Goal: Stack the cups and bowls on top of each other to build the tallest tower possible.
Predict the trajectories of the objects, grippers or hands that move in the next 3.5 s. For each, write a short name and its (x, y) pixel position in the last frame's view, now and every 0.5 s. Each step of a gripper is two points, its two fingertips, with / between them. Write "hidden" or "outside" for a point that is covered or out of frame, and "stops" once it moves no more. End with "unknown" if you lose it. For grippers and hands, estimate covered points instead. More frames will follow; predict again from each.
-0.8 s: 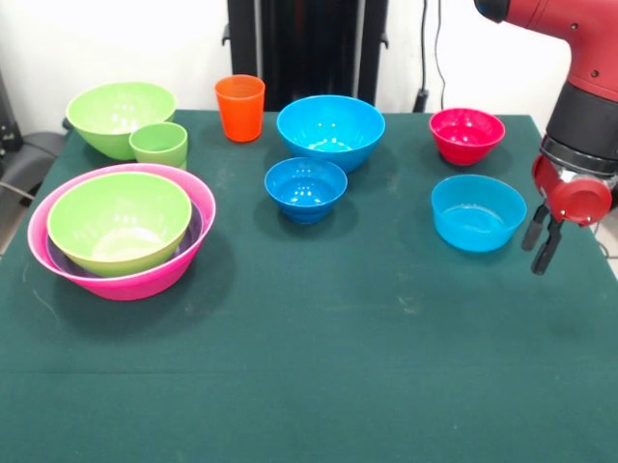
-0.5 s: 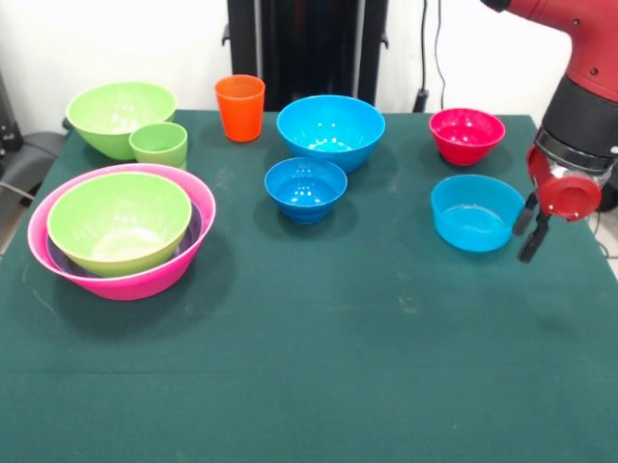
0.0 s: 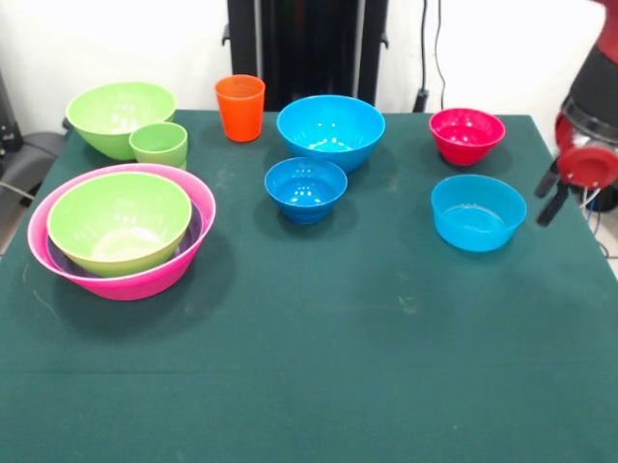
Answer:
gripper: (534, 220)/(534, 198) (570, 188)/(565, 170) (563, 165)/(560, 148) (530, 160)/(526, 144) (484, 175)/(478, 160) (455, 187)/(449, 171) (452, 199)/(446, 182) (451, 206)/(444, 189)

